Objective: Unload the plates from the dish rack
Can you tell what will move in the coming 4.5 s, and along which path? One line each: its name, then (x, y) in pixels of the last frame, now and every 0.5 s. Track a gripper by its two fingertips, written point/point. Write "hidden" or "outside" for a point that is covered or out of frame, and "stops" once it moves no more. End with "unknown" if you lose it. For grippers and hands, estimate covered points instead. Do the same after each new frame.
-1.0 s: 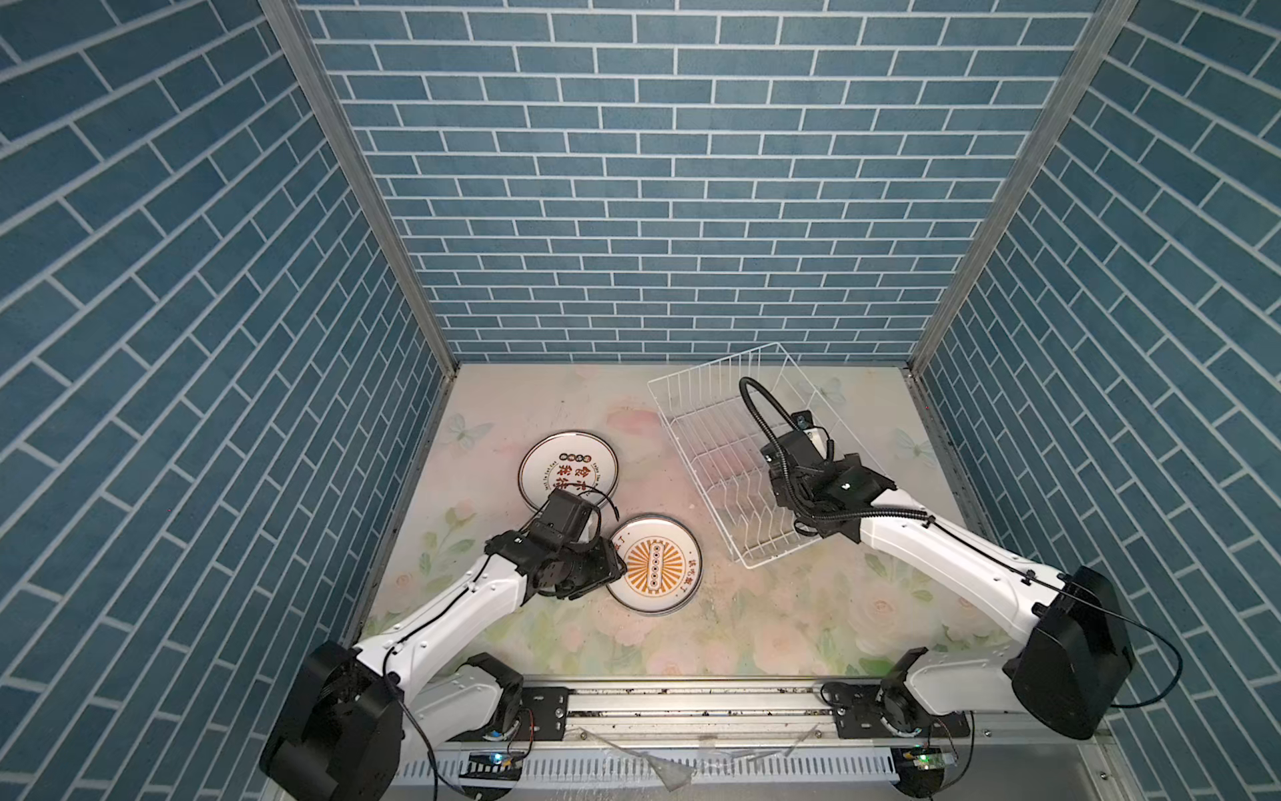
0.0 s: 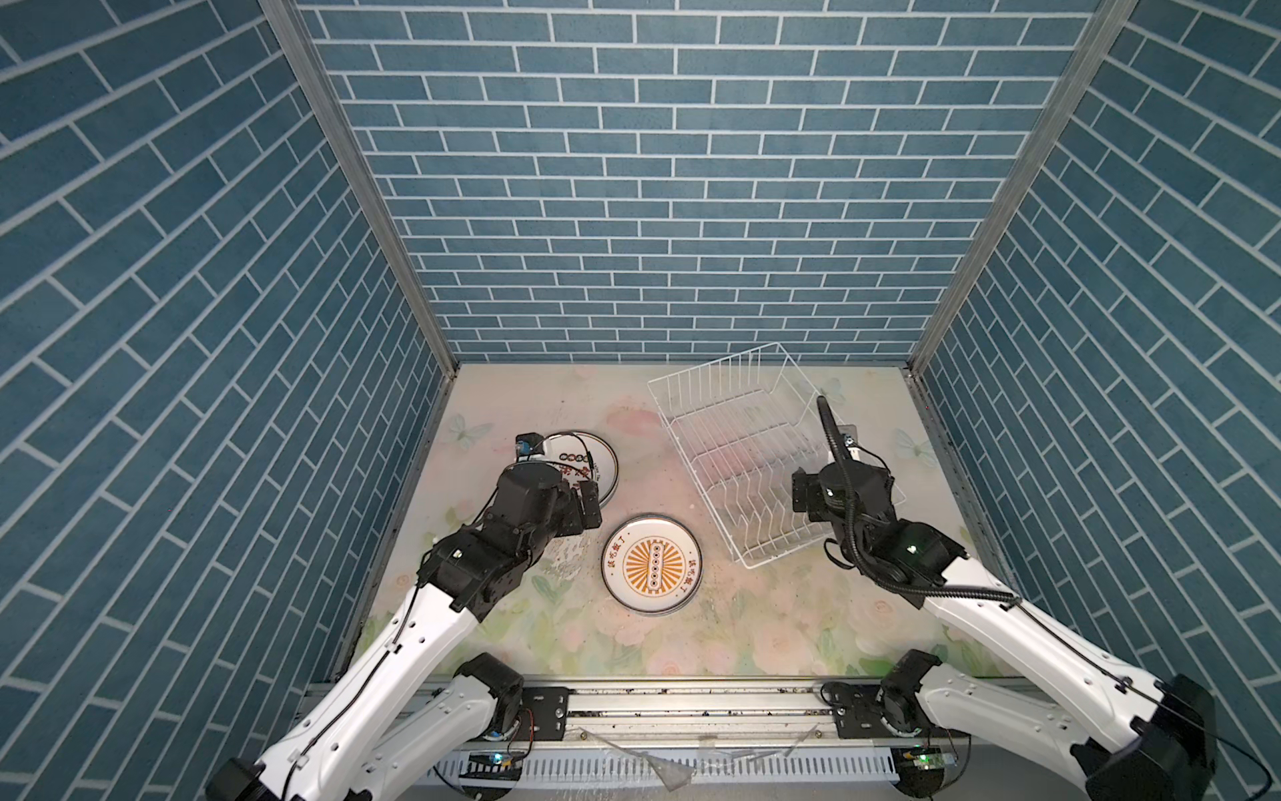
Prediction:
robot's left gripper: (541, 495)/(596, 487) (499, 487)/(559, 473) (490, 484)/(549, 474) (489, 470)/(546, 464) (486, 472)/(542, 469) (504, 474)/(555, 477) stops
robot's right gripper: (802, 470)/(860, 467) (866, 454)/(932, 467) (898, 467)/(959, 494) (871, 476)/(931, 490) (849, 479)/(905, 484) (857, 478)/(910, 484) (851, 471)/(902, 475) (852, 466)/(902, 470) (855, 454)/(904, 462) (855, 454)/(904, 463)

